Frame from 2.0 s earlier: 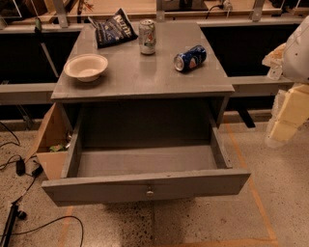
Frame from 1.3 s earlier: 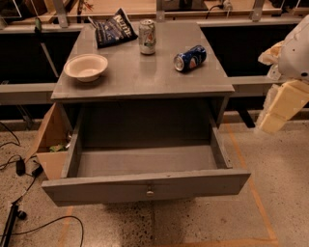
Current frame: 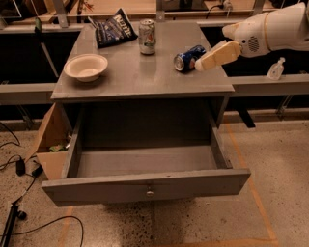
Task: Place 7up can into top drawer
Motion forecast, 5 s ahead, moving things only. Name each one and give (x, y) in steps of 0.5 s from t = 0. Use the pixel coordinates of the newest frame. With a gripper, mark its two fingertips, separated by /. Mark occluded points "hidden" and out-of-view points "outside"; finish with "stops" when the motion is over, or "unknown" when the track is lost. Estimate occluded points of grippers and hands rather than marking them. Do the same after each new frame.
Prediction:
silver 7up can: (147, 37) (147, 37) (147, 37) (147, 37) (147, 37) (147, 37) (147, 37) (147, 37) (148, 34) (154, 28) (167, 19)
robot gripper: (198, 66)/(224, 30) (194, 65)/(222, 30) (182, 58)/(215, 28) (166, 47)/(203, 25) (151, 35)/(185, 20) (140, 37)/(171, 22) (136, 40)/(164, 24) (135, 36)/(150, 25) (138, 31)/(144, 24) (146, 25)/(150, 17) (158, 14)/(163, 7)

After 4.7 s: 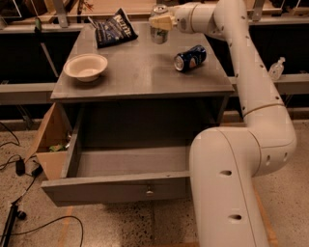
silver 7up can: (159, 24) (171, 17) (176, 24) (179, 37) (182, 51) (168, 75) (154, 100) (152, 115) (149, 128) (143, 131) (139, 137)
robot gripper: (150, 21)/(155, 14) (162, 10)/(167, 4) (167, 17)/(173, 9) (169, 33)/(176, 22) (171, 49)/(179, 34) (158, 75)/(165, 60) (145, 100)/(152, 85) (144, 116)/(149, 100) (142, 129)/(146, 114) (137, 133)/(139, 117) (133, 140)/(134, 124)

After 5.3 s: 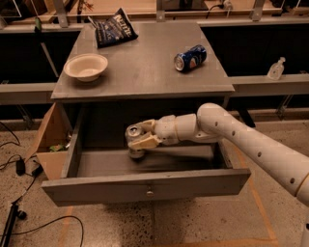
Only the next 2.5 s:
silver 7up can: (136, 142) (138, 144) (140, 145) stops
robot gripper: (129, 145)/(131, 128) (132, 148)/(134, 130) (137, 149)/(145, 125) (145, 149)/(160, 117) (154, 146)/(176, 108) (163, 116)/(175, 97)

